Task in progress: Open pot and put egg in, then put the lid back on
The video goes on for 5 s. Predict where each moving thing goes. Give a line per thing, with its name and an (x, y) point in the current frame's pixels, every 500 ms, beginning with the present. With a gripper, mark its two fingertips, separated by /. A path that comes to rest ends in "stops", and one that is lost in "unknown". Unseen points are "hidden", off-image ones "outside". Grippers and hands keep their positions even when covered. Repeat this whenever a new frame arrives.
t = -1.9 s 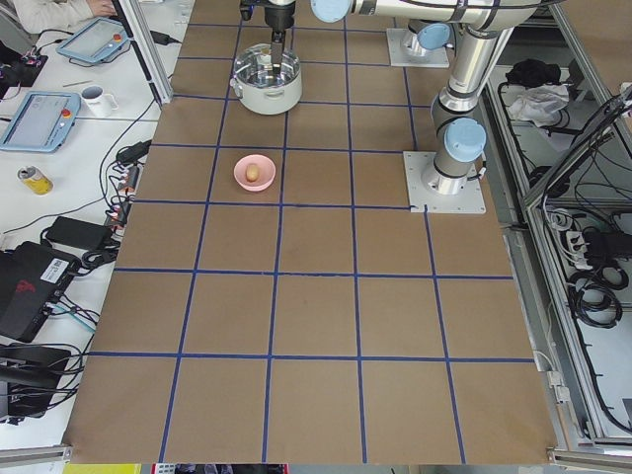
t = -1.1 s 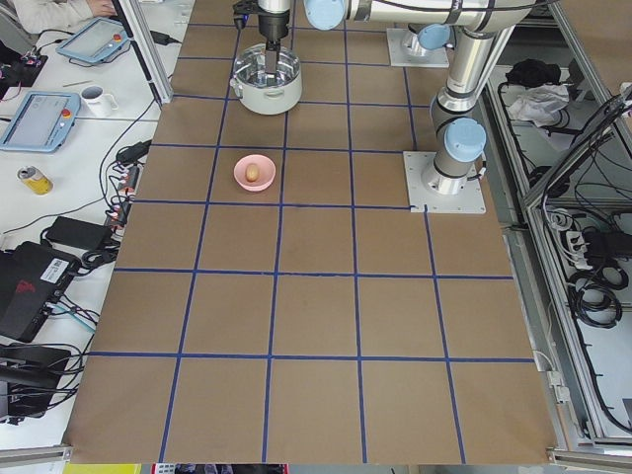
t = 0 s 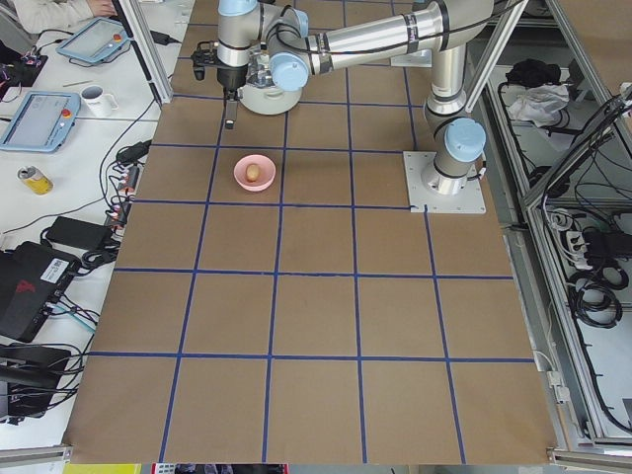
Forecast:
glass pot lid: (267, 64) (267, 64) (267, 63) (268, 61) (271, 41) (274, 22) (275, 6) stops
robot's left gripper: (229, 129)/(228, 110) (236, 133)/(225, 115) (257, 147)/(235, 135) (264, 158)/(239, 151) (258, 165)/(234, 157) (266, 172)/(242, 167) (271, 175)/(247, 172) stops
robot's right gripper: (264, 50)/(267, 35) (261, 63)/(265, 50) (263, 64)/(266, 53) (266, 60)/(268, 52) (270, 43)/(272, 35) (272, 18)/(272, 11) outside stops

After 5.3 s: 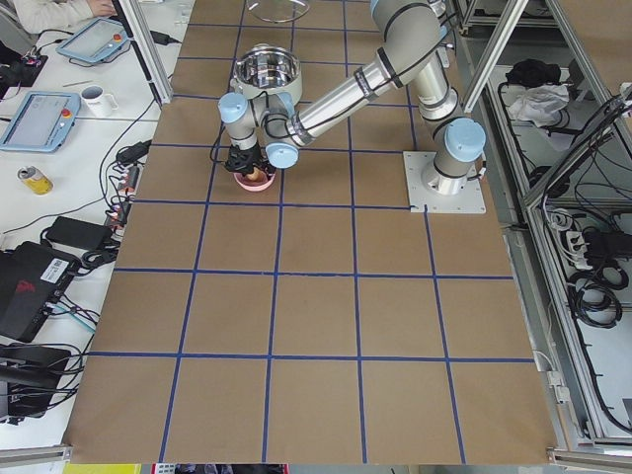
brown egg: (253, 174) (253, 173) (254, 173) (254, 164) (254, 146) (255, 129) (258, 99) (265, 60) (266, 65) (266, 71) (267, 77)
robot's left gripper: (269, 178)/(246, 175) (264, 174)/(250, 172) (263, 174)/(251, 172) (262, 174)/(250, 172) (260, 169)/(247, 166) (265, 144)/(252, 141) (264, 92)/(250, 90) (271, 62)/(259, 62) (274, 66)/(262, 66) (276, 75)/(264, 74) (272, 79)/(260, 79)

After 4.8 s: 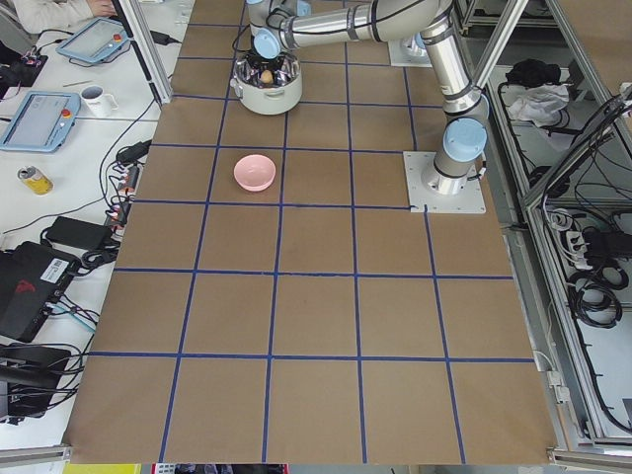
glass pot lid: (278, 6) (278, 6) (278, 6) (278, 6) (278, 6) (278, 6) hidden hidden (275, 28) (272, 44) (269, 57)
robot's left gripper: (273, 79)/(261, 78) (272, 81)/(261, 81) (273, 83)/(262, 83) (273, 85)/(261, 84) (274, 85)/(261, 84) (274, 80)/(259, 78) (277, 66)/(261, 62) (275, 63)/(258, 59) (274, 86)/(254, 79) (271, 108)/(253, 97) (274, 96)/(263, 80)
robot's right gripper: outside outside outside outside outside outside outside (279, 9)/(278, 2) (277, 25)/(276, 18) (272, 44)/(272, 37) (269, 53)/(268, 46)

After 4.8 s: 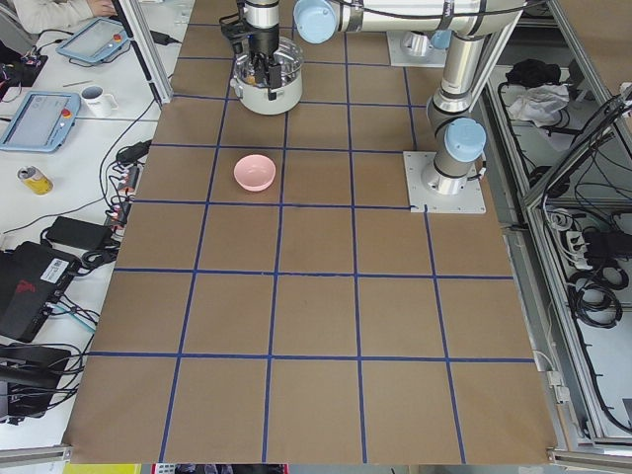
robot's left gripper: (272, 102)/(259, 87) (276, 92)/(269, 74) (265, 90)/(265, 71) (265, 86)/(269, 67) stops
robot's right gripper: (269, 51)/(269, 44) (269, 59)/(268, 52) (268, 62)/(268, 55) (267, 62)/(267, 55) (266, 62)/(266, 55) (266, 61)/(265, 54) (266, 62)/(265, 55) (266, 62)/(265, 55) (266, 57)/(265, 44) (275, 33)/(273, 18) (282, 7)/outside

